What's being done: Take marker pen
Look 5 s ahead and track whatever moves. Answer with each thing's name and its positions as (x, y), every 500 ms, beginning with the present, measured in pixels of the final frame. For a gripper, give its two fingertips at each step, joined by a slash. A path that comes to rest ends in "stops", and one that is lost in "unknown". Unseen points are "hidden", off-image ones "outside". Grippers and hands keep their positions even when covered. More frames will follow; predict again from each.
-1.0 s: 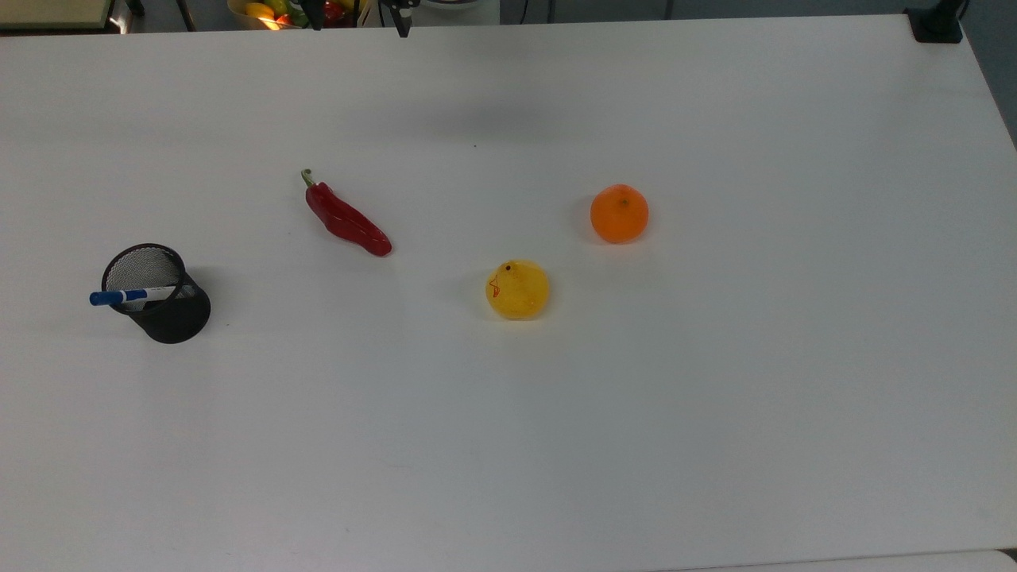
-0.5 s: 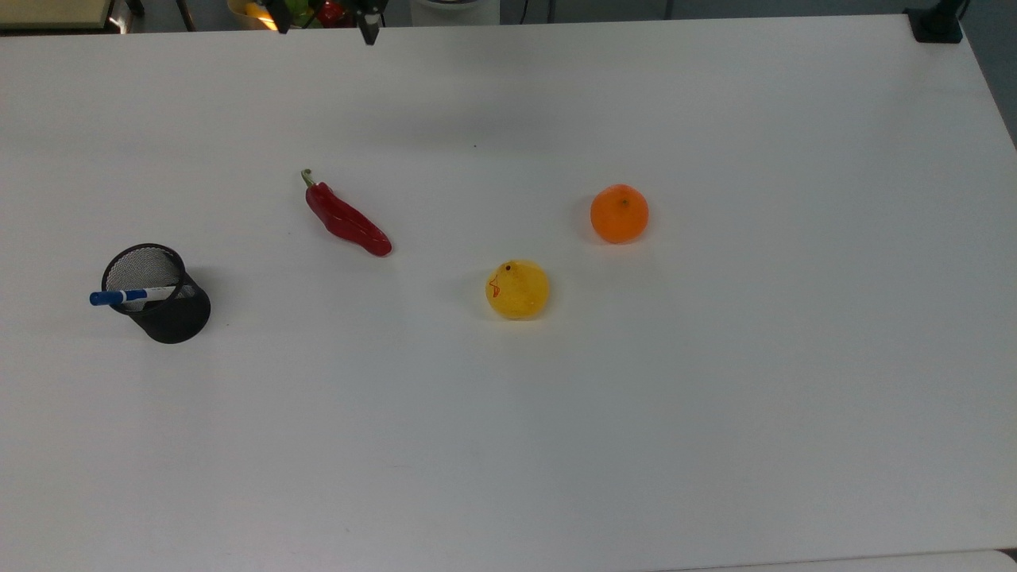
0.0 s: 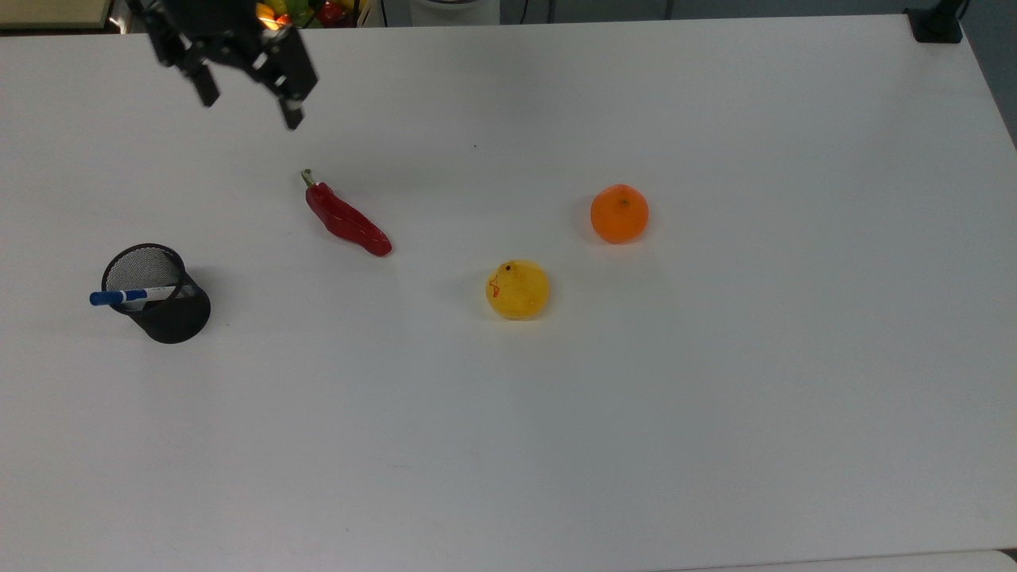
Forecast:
blue and white marker pen: (143, 294) (143, 294) (143, 294) (143, 294) (141, 291) (131, 288) (94, 252) (168, 199) (331, 138) (411, 138) (437, 163)
gripper: (211, 106)/(287, 126) (105, 206)/(174, 238) (53, 256)/(112, 293) (56, 271)/(112, 308) (78, 294)/(103, 311) (80, 300)/(91, 306) (7, 252)/(19, 259) (98, 209)/(111, 214) (294, 166)/(308, 168) (398, 178)/(411, 177) (427, 205)/(439, 204)

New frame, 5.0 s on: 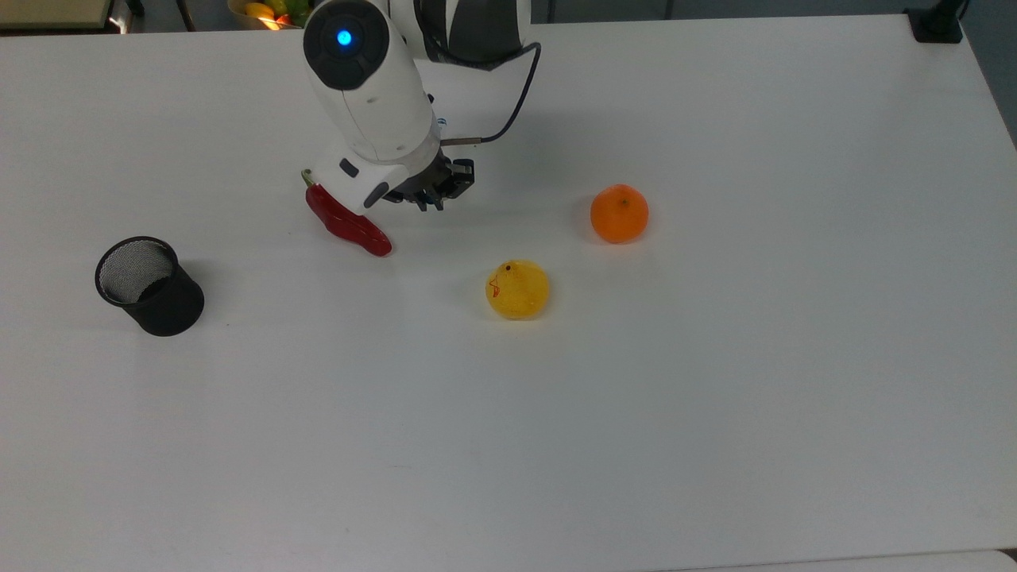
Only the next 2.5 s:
blue and white marker pen: (437, 162) (446, 181) (448, 188) stops
gripper: (427, 205)/(439, 204) (436, 218)/(448, 217) (435, 221)/(453, 219) (417, 223)/(468, 217) (338, 151)/(416, 152) (291, 52)/(373, 56)

